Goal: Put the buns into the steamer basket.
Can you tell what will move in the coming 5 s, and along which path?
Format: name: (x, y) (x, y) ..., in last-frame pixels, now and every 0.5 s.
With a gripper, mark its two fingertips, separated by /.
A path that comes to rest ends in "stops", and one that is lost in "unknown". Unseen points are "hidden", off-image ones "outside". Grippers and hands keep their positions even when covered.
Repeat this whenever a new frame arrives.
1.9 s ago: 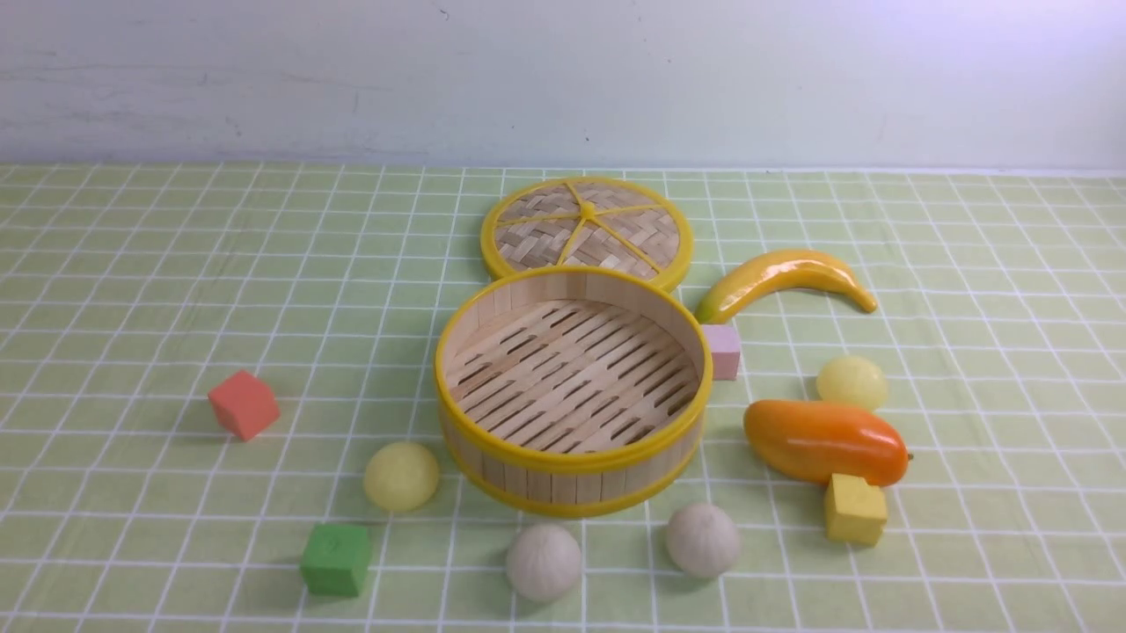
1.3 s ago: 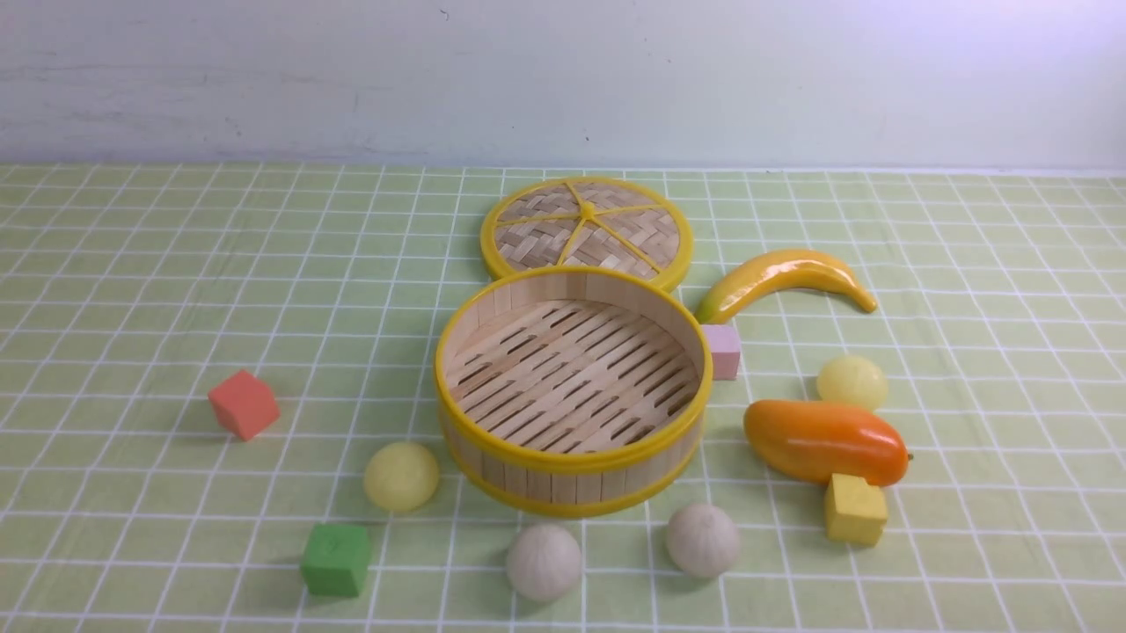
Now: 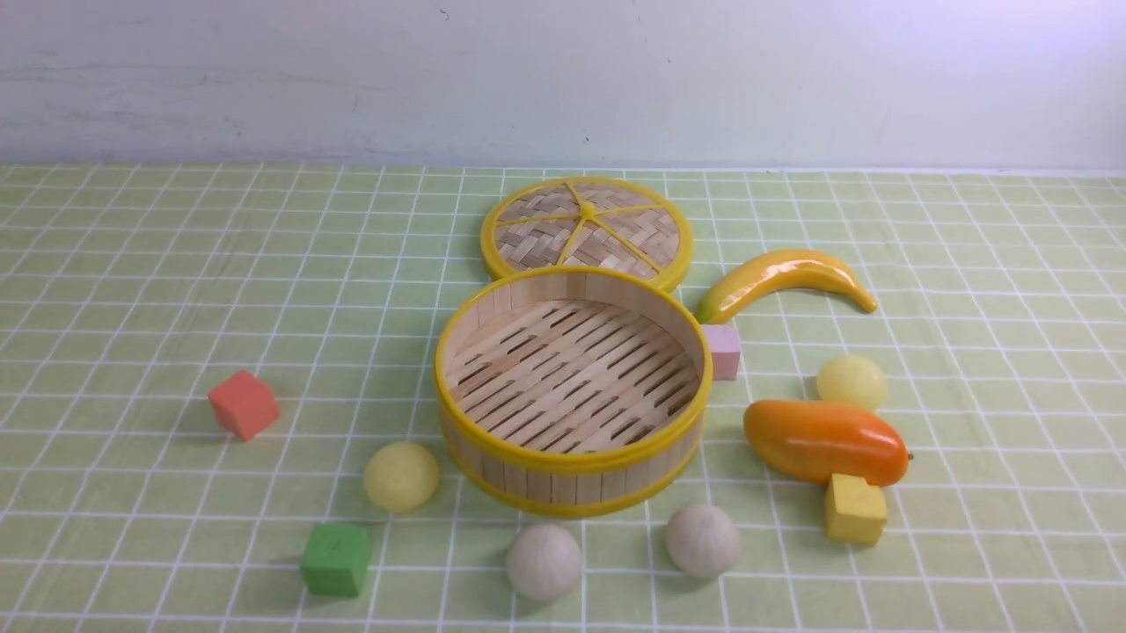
yellow bun: (401, 477) (401, 477) (401, 477) (401, 477) (401, 477) (401, 477) (401, 477) (398, 479) (393, 483) (412, 420) (480, 343)
robot's left gripper: outside outside outside outside (108, 558)/(108, 558) (353, 464)/(353, 464) (375, 457)/(403, 462) (389, 438)/(424, 446) (395, 463)/(419, 469) (403, 361)/(403, 361) (490, 334)/(490, 334)

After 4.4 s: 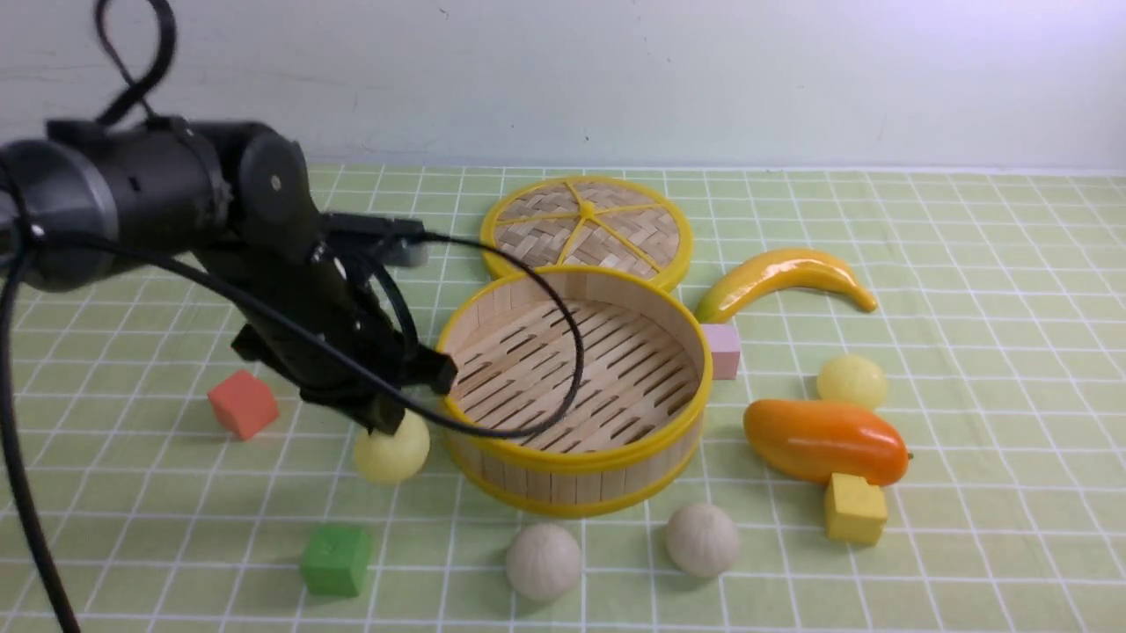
yellow bun: (391, 447) (478, 341) (486, 350) (491, 355) hidden hidden hidden (491, 355) stops
white bun: (544, 561) (544, 561) (544, 561) (544, 561) (544, 561) (544, 561) (537, 519) (535, 404) stops
robot's left gripper: (392, 423)/(392, 423) (483, 327)/(483, 327) (475, 326)/(517, 332) (539, 462)/(539, 462) (540, 522)/(563, 532) (540, 529)/(573, 545) (541, 503)/(541, 503) (547, 382)/(549, 383) (550, 327)/(616, 355) (664, 474)/(689, 490) (562, 422)/(562, 422)

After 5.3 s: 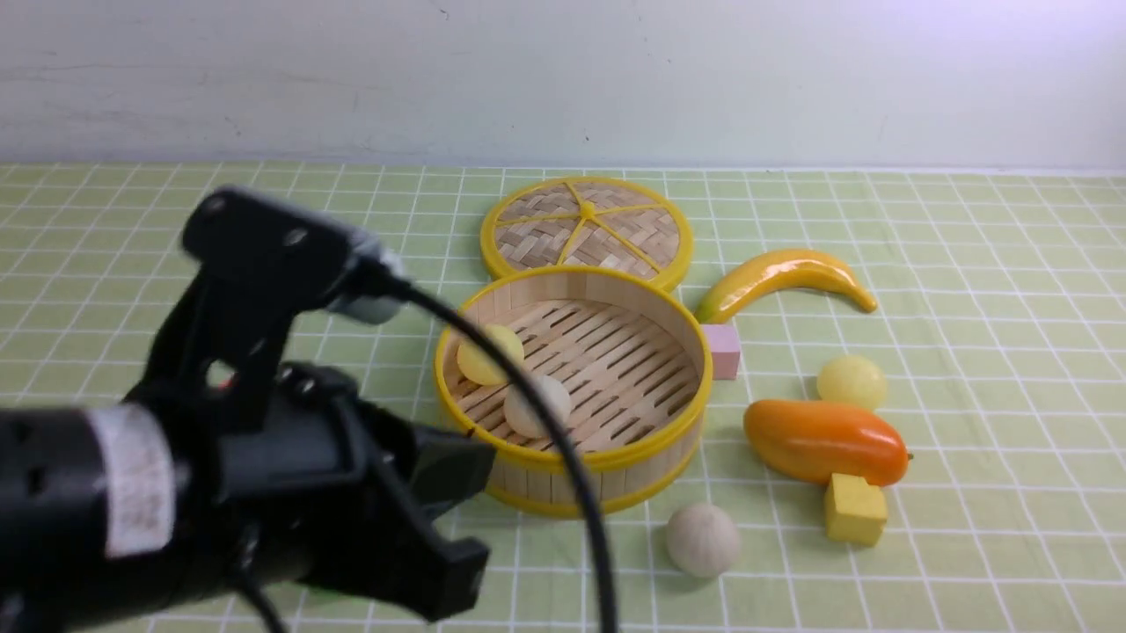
white bun: (702, 540) (702, 540) (702, 540) (702, 540) (702, 540) (707, 544) (700, 516) (640, 391) (637, 408) stops
robot's left gripper: (476, 462)/(476, 462) (351, 577)/(351, 578) (354, 553)/(354, 553) (352, 564)/(352, 564) (349, 565)/(349, 565) (349, 565)/(349, 565) (349, 564)/(349, 565) (350, 559)/(350, 559) (349, 559)/(351, 561) (346, 564)/(350, 568) (344, 567)/(349, 572)
robot's right gripper: outside outside outside (818, 517)/(824, 515) (693, 498)/(730, 480) (676, 520)/(711, 508) (710, 510)/(714, 509) (630, 382)/(639, 379) (638, 323)/(712, 301) (836, 358)/(881, 358) (828, 375)/(867, 373)

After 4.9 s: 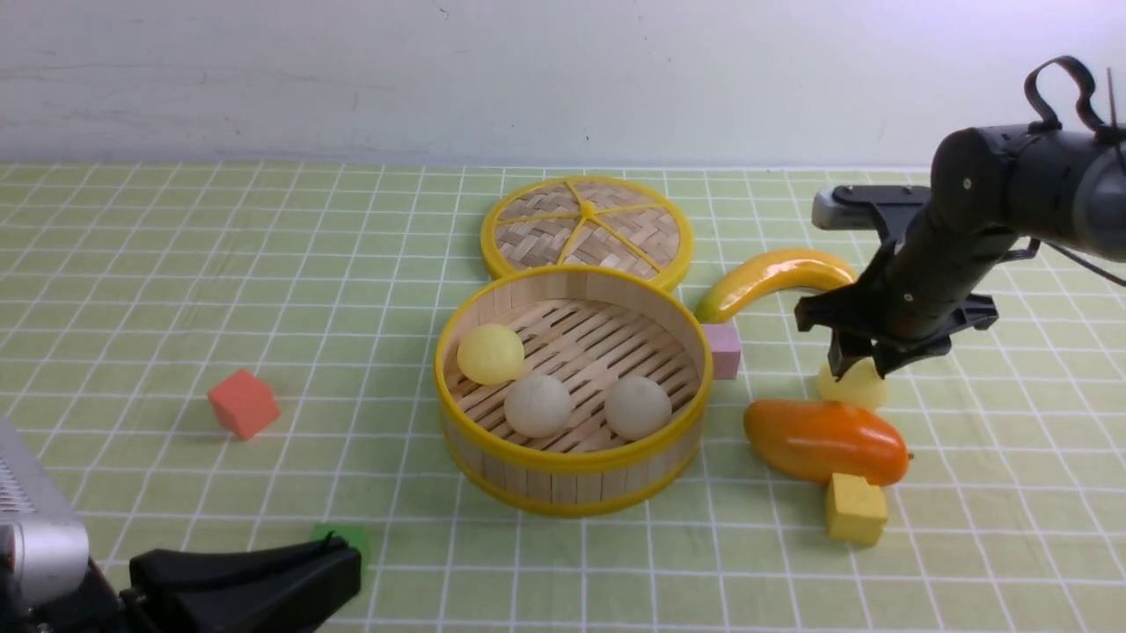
yellow bun: (851, 385) (811, 346) (694, 308) (600, 334) stops
robot's left gripper: (344, 567)/(349, 572) (341, 572)/(347, 578) (340, 570)/(346, 576) (331, 587)/(338, 594) (225, 581)/(225, 581) outside outside outside outside outside (146, 590)/(148, 591)
robot's right gripper: (830, 365)/(872, 364) (851, 372)/(854, 371) (632, 262)/(636, 262) (577, 294)/(628, 288) (914, 262)/(915, 262) outside outside outside outside outside outside

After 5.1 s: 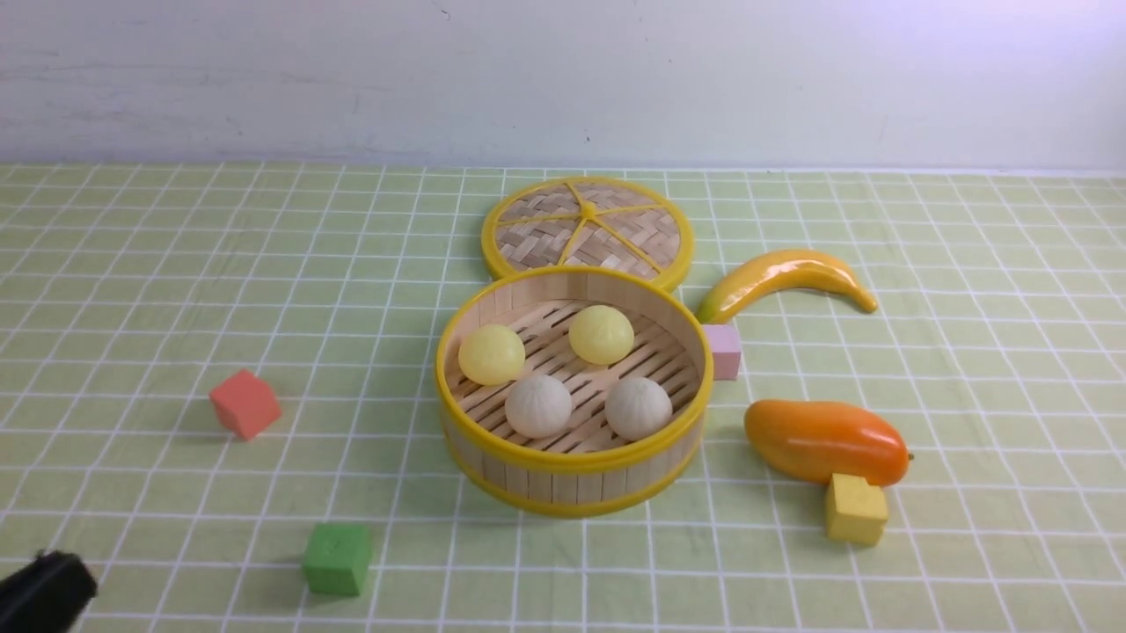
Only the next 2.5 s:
robot's left gripper: (78, 578)/(80, 579) outside outside outside stops

